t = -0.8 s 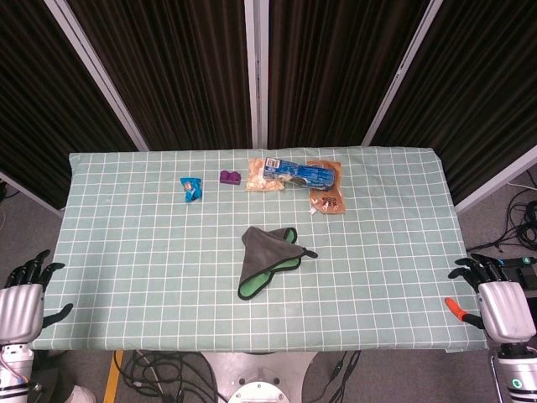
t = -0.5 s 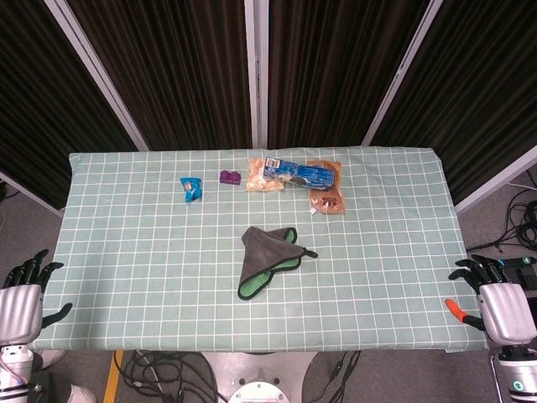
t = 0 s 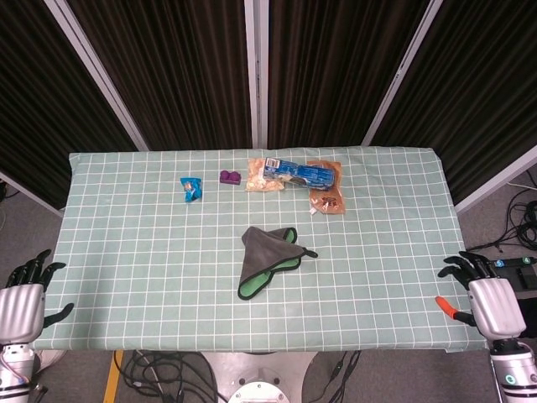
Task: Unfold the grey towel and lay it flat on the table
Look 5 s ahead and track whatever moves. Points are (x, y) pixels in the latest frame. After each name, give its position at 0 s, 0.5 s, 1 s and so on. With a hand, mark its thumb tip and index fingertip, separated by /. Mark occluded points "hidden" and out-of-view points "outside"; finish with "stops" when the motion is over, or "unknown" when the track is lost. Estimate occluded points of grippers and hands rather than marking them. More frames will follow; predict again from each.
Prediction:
grey and green towel: (268, 257) (268, 257) (268, 257) (268, 257) (267, 257) (267, 257) (265, 257) (264, 255) (257, 250) (250, 242) (249, 239)
left robot hand: (72, 305)/(65, 264) (72, 305)/(65, 265) (72, 304)/(65, 265) (73, 302)/(66, 263) (76, 300)/(69, 261) (86, 295)/(79, 255) (113, 283)/(107, 244) (167, 267)/(165, 231) (205, 264)/(207, 230) (224, 258)/(219, 230) (231, 262)/(223, 238)
right robot hand: (437, 298)/(439, 275) (369, 276)/(365, 253) (322, 263)/(312, 240) (298, 255)/(291, 242) (289, 249)/(285, 243) (288, 245)/(283, 239) (276, 238)/(272, 232) (256, 223)/(253, 216) (240, 213)/(238, 206) (236, 205)/(234, 199) (235, 205)/(234, 199)

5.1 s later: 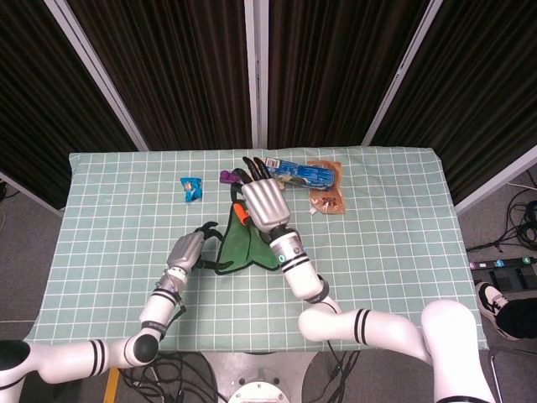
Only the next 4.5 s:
grey and green towel: (249, 239) (251, 243) (253, 246) (240, 238) (233, 207) (237, 211) (240, 235) (242, 251) (246, 271) (248, 280)
left robot hand: (232, 263)/(223, 240) (229, 269)/(222, 250) (217, 265)/(216, 258) (195, 240)/(193, 232) (180, 207)/(177, 198) (185, 222)/(182, 214) (192, 263)/(189, 256) (197, 287)/(194, 280) (199, 302)/(207, 276) (181, 286)/(188, 246)
right robot hand: (235, 205)/(234, 199) (242, 215)/(240, 209) (249, 218)/(248, 212) (270, 212)/(269, 207) (278, 191)/(278, 185) (288, 203)/(287, 198) (293, 238)/(293, 233) (296, 261)/(295, 256) (297, 283)/(294, 254) (322, 278)/(317, 240)

